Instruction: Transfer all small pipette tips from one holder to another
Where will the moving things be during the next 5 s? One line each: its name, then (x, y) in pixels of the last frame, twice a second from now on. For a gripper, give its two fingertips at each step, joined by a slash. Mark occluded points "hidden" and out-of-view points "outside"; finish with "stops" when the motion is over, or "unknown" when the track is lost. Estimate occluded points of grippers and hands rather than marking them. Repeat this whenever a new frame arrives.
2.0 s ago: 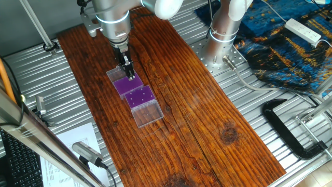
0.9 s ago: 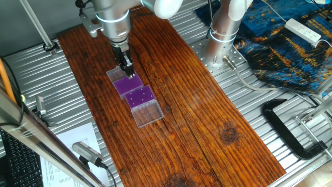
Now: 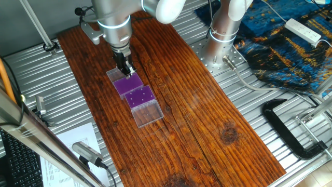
gripper: (127, 77)/(127, 77) (126, 83)/(126, 83) (125, 91)/(125, 91) (124, 92)/(124, 92) (126, 96)/(126, 96) (127, 99)/(126, 98) (129, 101)/(126, 98) (130, 101)/(127, 98) stops

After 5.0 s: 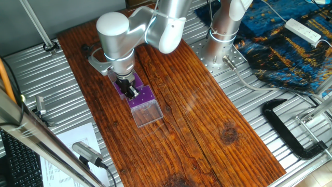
small clear pipette tip: (131, 99) (131, 99) (131, 99) (131, 99) (131, 99) (131, 99) (131, 99) (130, 98) (128, 95) (123, 89) (118, 83)
gripper: (130, 99)/(129, 99) (131, 100)/(128, 98) (130, 100)/(129, 99) (131, 100)/(129, 98) (131, 100)/(129, 97) (131, 99)/(129, 98) (130, 99)/(130, 98) (129, 97)/(129, 97) (128, 94)/(128, 94) (122, 88)/(121, 88) (118, 82)/(118, 82)

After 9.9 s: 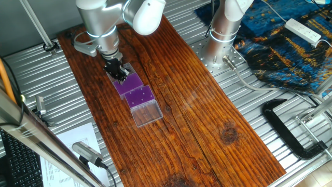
gripper: (121, 83)/(120, 83) (121, 83)/(120, 83) (121, 84)/(120, 84) (122, 84)/(120, 84) (125, 86)/(118, 83) (131, 93)/(127, 92) (139, 94)/(136, 93) (142, 94)/(138, 92) stops

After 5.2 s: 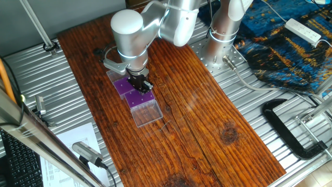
small clear pipette tip: (143, 94) (143, 94) (143, 94) (143, 94) (143, 94) (143, 94) (143, 94) (143, 94) (142, 93) (139, 91) (134, 88)
gripper: (143, 94)/(141, 93) (142, 93)/(142, 93) (144, 94)/(140, 92) (145, 94)/(141, 92) (145, 94)/(141, 93) (144, 94)/(142, 94) (143, 94)/(143, 94) (143, 93)/(143, 93) (142, 92)/(142, 92) (139, 91)/(139, 91) (134, 88)/(133, 88)

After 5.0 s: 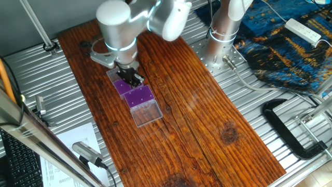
small clear pipette tip: (134, 88) (129, 81) (127, 78) (127, 78) (128, 79) stops
gripper: (133, 87)/(132, 87) (128, 79)/(128, 79) (127, 77)/(126, 77) (127, 78)/(127, 78) stops

